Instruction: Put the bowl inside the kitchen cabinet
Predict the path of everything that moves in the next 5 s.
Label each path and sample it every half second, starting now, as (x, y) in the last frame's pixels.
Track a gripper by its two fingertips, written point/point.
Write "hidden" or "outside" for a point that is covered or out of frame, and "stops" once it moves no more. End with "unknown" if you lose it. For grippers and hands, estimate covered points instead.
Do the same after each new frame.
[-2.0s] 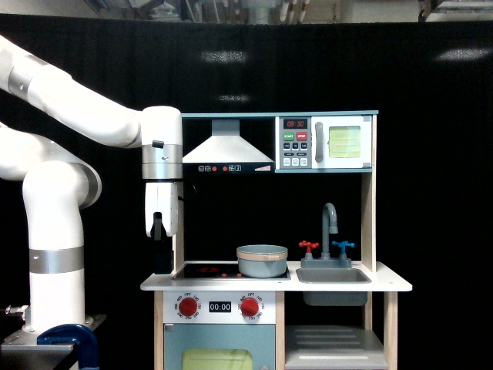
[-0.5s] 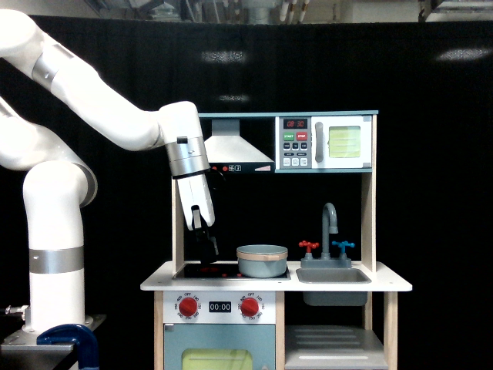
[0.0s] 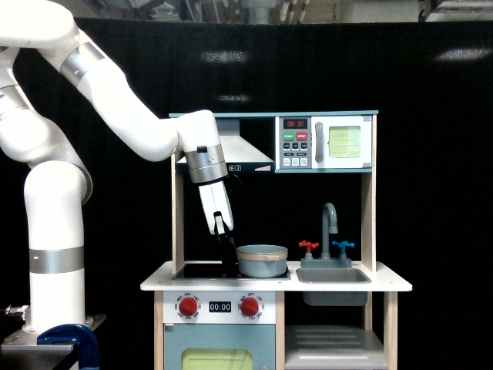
gray toy pot: (262, 261) (262, 261) (262, 261) (262, 261) (262, 261) (262, 261) (262, 261) (262, 261) (262, 261) (255, 258) (257, 251)
gripper: (231, 250)/(227, 261) (241, 246)/(232, 257) (248, 240)/(235, 252) (247, 241)/(244, 258) (249, 242)/(248, 260) (255, 240)/(254, 258) (254, 244)/(254, 262) (253, 250)/(252, 268) (256, 264)/(256, 268) (257, 265)/(257, 265) (259, 258)/(259, 258)

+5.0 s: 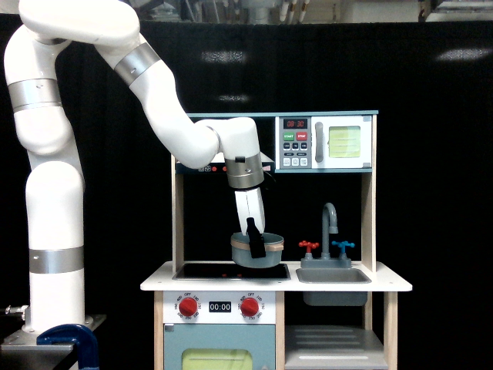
gray toy pot: (257, 251) (257, 267) (275, 305) (294, 343) (314, 343) (334, 343) (334, 344) stops
gripper: (259, 258)/(259, 258) (259, 276)/(259, 276) (267, 315)/(267, 315) (296, 352)/(296, 352) (327, 361)/(327, 361) (339, 356)/(339, 356) (337, 356)/(337, 356) (332, 341)/(336, 362) (329, 337)/(335, 364) (326, 338)/(332, 365) (324, 336)/(329, 363)

